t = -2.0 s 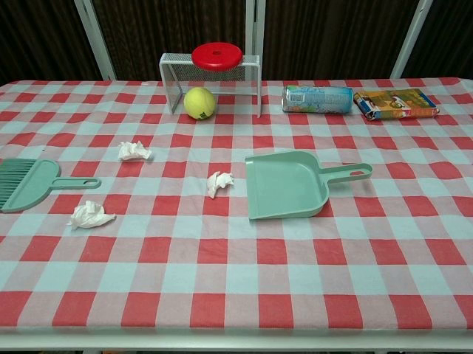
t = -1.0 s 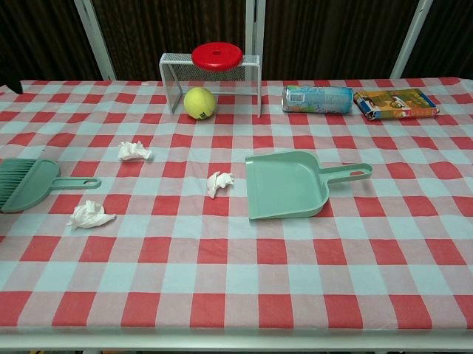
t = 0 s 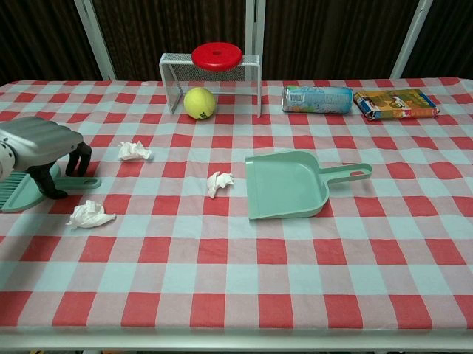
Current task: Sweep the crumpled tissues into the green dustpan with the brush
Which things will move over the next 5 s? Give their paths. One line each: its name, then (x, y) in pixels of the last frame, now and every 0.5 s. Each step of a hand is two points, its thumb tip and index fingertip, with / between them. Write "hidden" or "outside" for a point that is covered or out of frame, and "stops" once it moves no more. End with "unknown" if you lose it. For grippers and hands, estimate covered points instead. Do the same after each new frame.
green hand brush: (31, 184) (31, 184) (28, 178) (12, 145) (1, 144) (1, 154) (1, 156) (3, 163) (17, 196) (74, 197) (141, 186)
green dustpan: (293, 184) (293, 184) (293, 184) (293, 184) (293, 184) (293, 184) (292, 183) (285, 179) (282, 181) (265, 185) (260, 183)
crumpled white tissue: (90, 215) (90, 215) (90, 215) (90, 215) (90, 215) (90, 215) (90, 215) (90, 215) (90, 215) (93, 214) (142, 209)
left robot hand: (67, 195)/(81, 175) (68, 191)/(77, 176) (66, 176)/(72, 161) (41, 144)/(48, 127) (17, 152)/(25, 133) (16, 162)/(25, 143) (17, 164)/(25, 145) (20, 169)/(29, 150) (48, 191)/(53, 173) (106, 183)/(110, 165) (172, 170)/(174, 152)
right robot hand: outside outside outside outside (378, 169)/(358, 143) (346, 184)/(331, 164) (339, 182)/(328, 165) (333, 177)/(322, 160) (330, 175)/(317, 159) (311, 179)/(299, 163) (307, 178)/(295, 163)

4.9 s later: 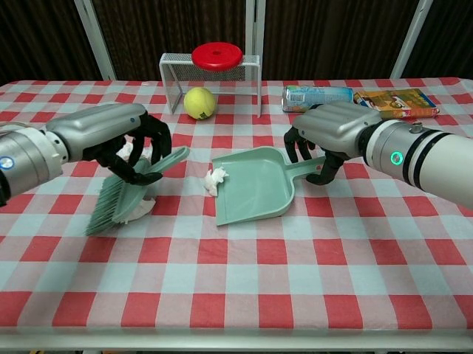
green hand brush: (130, 191) (183, 164) (117, 136) (131, 145) (183, 162) (146, 151) (149, 157) (188, 157) (222, 153) (250, 144) (194, 130)
green dustpan: (259, 183) (265, 183) (266, 184) (268, 180) (256, 181) (254, 185) (250, 186) (243, 184) (239, 182) stops
crumpled white tissue: (134, 209) (177, 209) (176, 206) (176, 206) (176, 206) (176, 206) (176, 206) (185, 204) (220, 199) (241, 198) (240, 198)
crumpled white tissue: (134, 151) (134, 151) (134, 151) (136, 152) (188, 173) (187, 171) (187, 170) (194, 170) (224, 170) (245, 168) (244, 168)
crumpled white tissue: (215, 180) (217, 181) (216, 181) (216, 181) (213, 181) (212, 183) (209, 182) (203, 179) (231, 178) (252, 179) (251, 179)
left robot hand: (162, 176)/(164, 158) (214, 146)/(214, 129) (144, 115)/(145, 99) (157, 127)/(158, 113) (208, 140)/(210, 126) (167, 126)/(166, 115) (169, 131)/(166, 119) (209, 133)/(204, 122) (244, 122)/(239, 112) (269, 110)/(263, 100) (215, 101)/(210, 91)
right robot hand: (306, 178)/(294, 162) (311, 180)/(300, 164) (313, 180)/(301, 164) (313, 176)/(302, 161) (302, 178)/(292, 162) (300, 180)/(289, 165) (296, 180)/(284, 165) (289, 180)/(278, 164) (284, 179)/(273, 164) (282, 180)/(272, 164) (291, 190)/(275, 165)

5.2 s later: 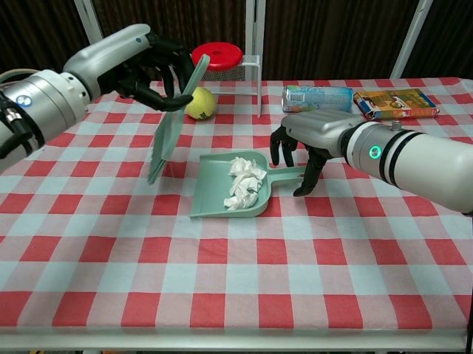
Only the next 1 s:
green hand brush: (172, 124) (115, 150) (132, 164)
left robot hand: (193, 98)/(188, 87) (146, 136)/(149, 119) (121, 132)/(135, 98)
right robot hand: (294, 194)/(276, 165) (320, 160)/(299, 123) (383, 135)/(360, 92)

